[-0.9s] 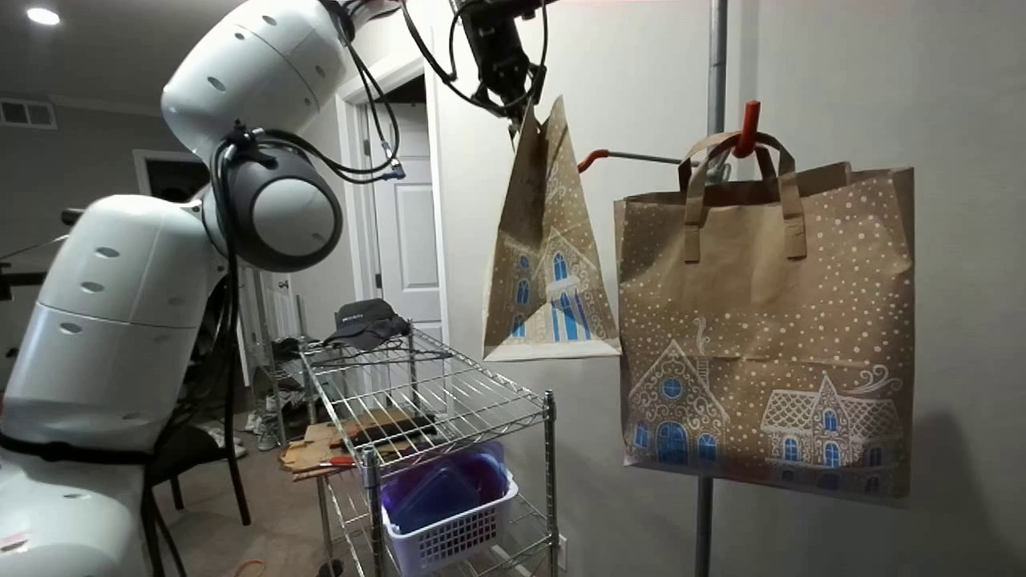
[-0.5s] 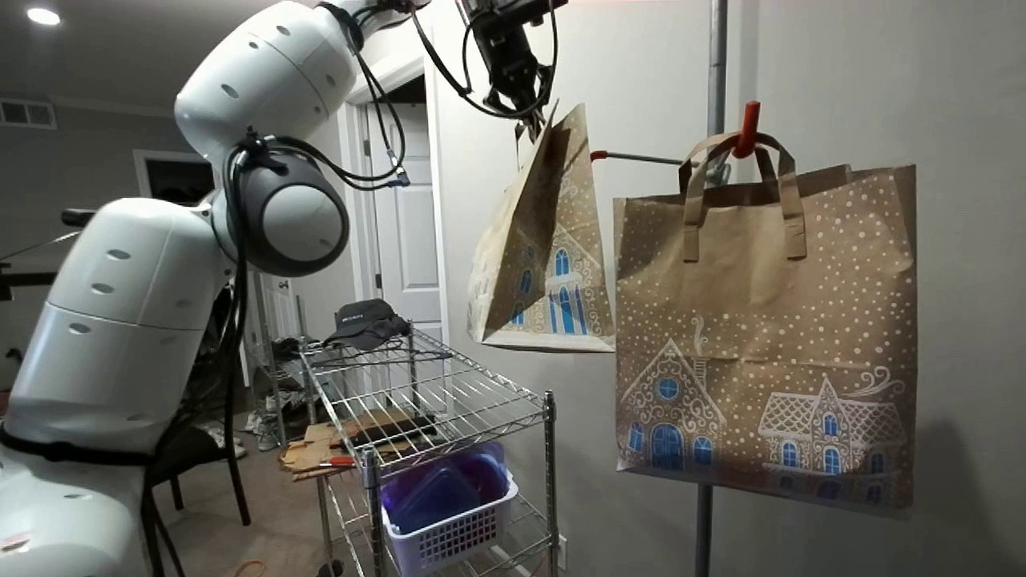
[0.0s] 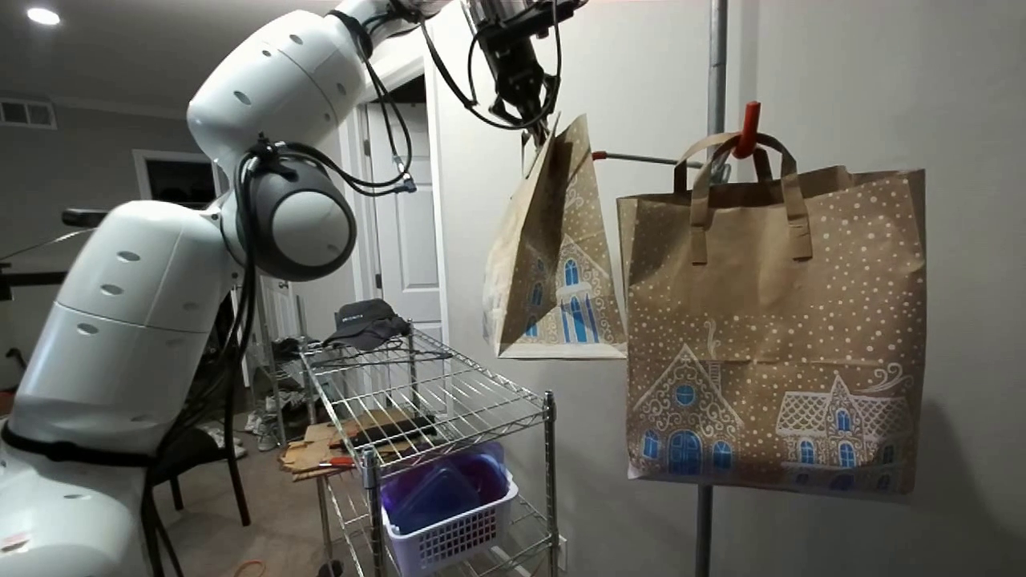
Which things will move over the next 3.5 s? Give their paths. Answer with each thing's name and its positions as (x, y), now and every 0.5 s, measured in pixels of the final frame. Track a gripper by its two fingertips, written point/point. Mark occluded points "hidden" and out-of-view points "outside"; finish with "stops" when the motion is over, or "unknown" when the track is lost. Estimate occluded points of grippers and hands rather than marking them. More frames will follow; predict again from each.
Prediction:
brown paper bag with house print: (558, 253) (553, 238) (549, 248) (567, 302) (566, 321) stops
gripper: (544, 145)/(544, 145) (562, 127)/(562, 128) (577, 124)/(572, 128) (591, 112)/(566, 131) (591, 88)/(546, 122) (540, 58)/(485, 90) (514, 42)/(457, 76) (513, 41)/(457, 75)

